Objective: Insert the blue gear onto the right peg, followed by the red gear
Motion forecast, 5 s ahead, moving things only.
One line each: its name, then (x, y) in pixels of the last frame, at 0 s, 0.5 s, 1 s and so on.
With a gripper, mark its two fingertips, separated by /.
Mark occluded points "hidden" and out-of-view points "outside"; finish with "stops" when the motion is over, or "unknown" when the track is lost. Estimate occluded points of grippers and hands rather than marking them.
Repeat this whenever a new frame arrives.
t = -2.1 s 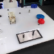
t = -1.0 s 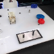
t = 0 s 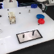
blue gear: (40, 17) (40, 17) (40, 17) (41, 16) (42, 16) (42, 16) (42, 15) (42, 15) (42, 16) (40, 20) (38, 25)
robot gripper with green finger pads: (44, 12)/(53, 12) (40, 16)/(51, 15) (38, 17)/(48, 15) (37, 17)/(47, 15) (38, 17)/(47, 16) (39, 17)/(46, 16) (38, 17)/(46, 16) (38, 17)/(46, 15) (37, 18)/(46, 16) (35, 23)/(45, 21) (32, 27)/(43, 25)

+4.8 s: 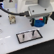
blue gear: (39, 23) (36, 27) (34, 30) (34, 30) (34, 30) (34, 30) (34, 30) (34, 30) (34, 30) (34, 29) (34, 30)
robot gripper with green finger pads: (33, 26)/(45, 24) (31, 29)/(42, 27) (28, 32)/(39, 30) (29, 32)/(39, 30) (29, 32)/(40, 30) (29, 32)/(40, 30) (29, 33)/(40, 31) (29, 33)/(40, 30) (29, 32)/(40, 30) (29, 32)/(40, 30) (29, 33)/(40, 31)

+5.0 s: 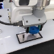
blue gear: (34, 30) (34, 30) (34, 30) (34, 30) (35, 30) (34, 31) (34, 31) (34, 32) (34, 33) (33, 34) (33, 34)
robot gripper with green finger pads: (29, 33)/(40, 31) (29, 33)/(40, 30) (29, 33)/(40, 31) (29, 33)/(40, 31) (29, 33)/(40, 31) (29, 34)/(40, 31) (29, 34)/(40, 32) (29, 34)/(40, 32) (28, 35)/(40, 32) (26, 30)/(42, 28) (28, 24)/(43, 22)

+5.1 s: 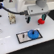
red gear: (41, 21) (41, 21) (41, 21) (41, 21) (41, 21) (41, 21) (43, 19) (44, 17) (42, 17) (39, 20) (36, 24)
robot gripper with green finger pads: (29, 23)/(43, 20) (33, 19)/(46, 17) (36, 19)/(48, 17) (36, 21)/(48, 19) (35, 24)/(46, 21) (36, 23)/(46, 21) (38, 21)/(47, 20) (40, 19)/(47, 18) (38, 19)/(45, 18) (34, 22)/(42, 21) (32, 27)/(40, 25)

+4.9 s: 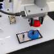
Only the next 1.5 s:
red gear: (37, 23) (35, 29) (34, 32) (34, 33)
robot gripper with green finger pads: (32, 26)/(41, 24) (31, 31)/(39, 29) (30, 34)/(38, 32) (30, 34)/(38, 33)

